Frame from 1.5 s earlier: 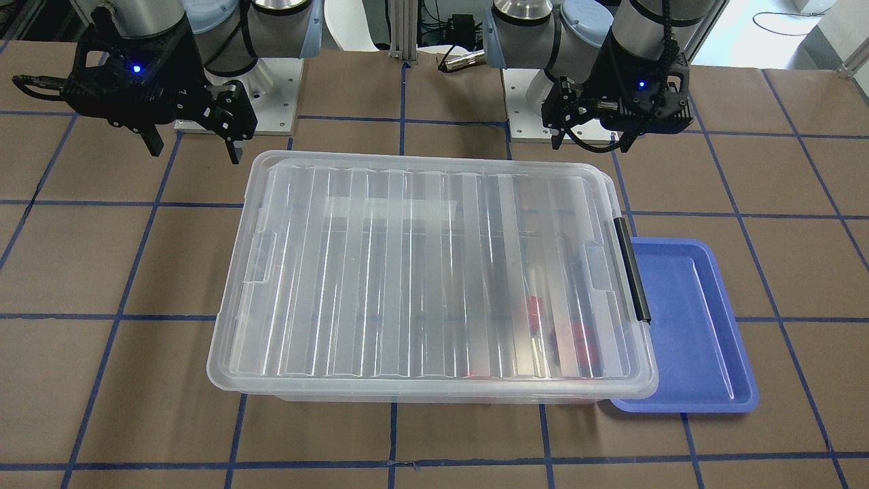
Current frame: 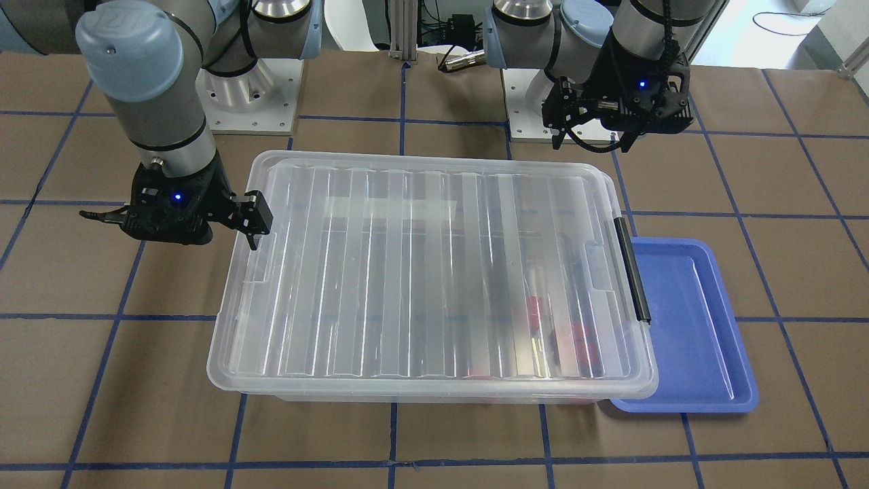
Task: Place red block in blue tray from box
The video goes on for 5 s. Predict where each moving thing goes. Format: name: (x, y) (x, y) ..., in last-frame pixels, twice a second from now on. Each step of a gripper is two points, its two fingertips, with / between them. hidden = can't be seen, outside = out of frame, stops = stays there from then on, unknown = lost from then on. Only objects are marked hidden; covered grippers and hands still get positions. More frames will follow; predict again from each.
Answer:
clear plastic box lid: (432, 273) (432, 273) (430, 273) (394, 272) (359, 271) (328, 269) (297, 267) (279, 266) (269, 264) (259, 264) (259, 264)
robot's left gripper: (619, 149)/(557, 146) (619, 150)/(557, 147) (618, 149)/(556, 146) (618, 149)/(557, 147) (619, 150)/(557, 147) (618, 149)/(556, 147) (619, 150)/(557, 147) (618, 156)/(557, 153) (627, 174)/(567, 173) (624, 221)/(565, 222) (605, 259)/(550, 262)
robot's right gripper: (253, 242)/(191, 237) (252, 258)/(193, 253) (244, 262)/(184, 257) (213, 265)/(150, 258) (175, 265)/(111, 259) (141, 261)/(75, 258) (110, 257)/(42, 256) (89, 253)/(20, 253) (70, 248)/(1, 247) (63, 238)/outside (43, 182)/outside

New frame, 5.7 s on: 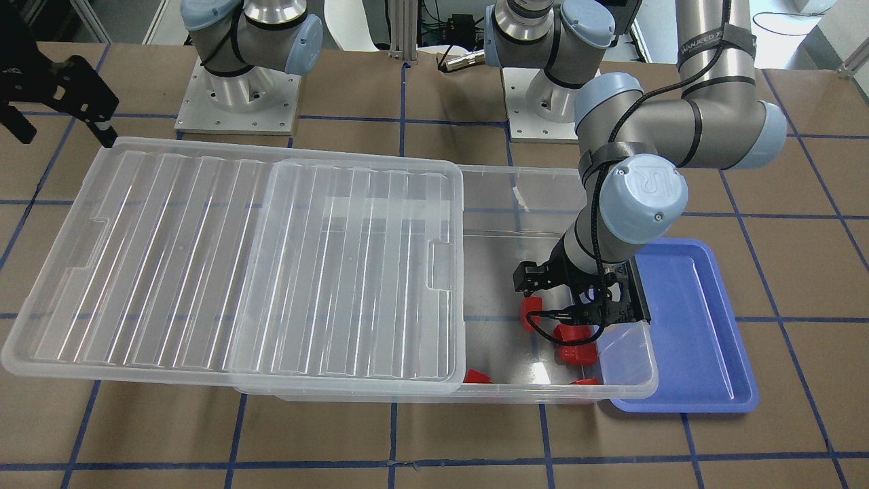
red block: (531, 312) (531, 312) (531, 317) (532, 319) (551, 316) (597, 304) (644, 292) (690, 310) (719, 327) (700, 331) (681, 335)
robot's left gripper: (575, 288)/(526, 291) (564, 299)/(522, 301) (555, 305)/(515, 307) (548, 308)/(514, 309) (541, 314)/(523, 314) (561, 305)/(541, 306) (638, 283)/(614, 283) (748, 292)/(726, 290) (717, 323)/(699, 322) (688, 332)/(671, 330) (679, 333)/(663, 331)
robot's right gripper: (111, 142)/(36, 138) (201, 155)/(128, 147) (196, 161)/(123, 150) (195, 161)/(122, 150) (195, 160)/(122, 149) (196, 159)/(122, 148) (195, 159)/(122, 148) (195, 159)/(121, 148) (185, 159)/(110, 149) (108, 158)/(29, 153) (10, 153)/outside

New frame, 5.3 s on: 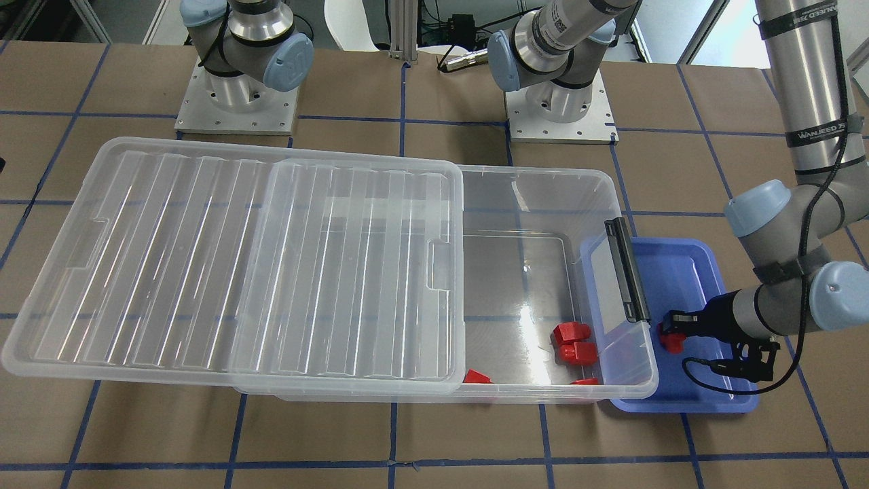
clear plastic box lid: (259, 264) (259, 264) (259, 264) (277, 265) (313, 268) (355, 271) (400, 273) (414, 273) stops
robot's left gripper: (678, 331)/(661, 329) (728, 328)/(680, 323) (777, 283)/(719, 279) (729, 242)/(664, 240) (672, 210)/(606, 208) (653, 183)/(589, 181) (636, 162)/(575, 164) (623, 161)/(562, 161) stops
robot's right gripper: outside (43, 216)/outside (58, 219)/(0, 219) (77, 224)/(20, 224) (118, 236)/(61, 233) (155, 248)/(98, 243) (199, 251)/(141, 248) (219, 255)/(160, 254) (202, 250)/(138, 249) (189, 180)/(118, 176) (213, 152)/(140, 148)

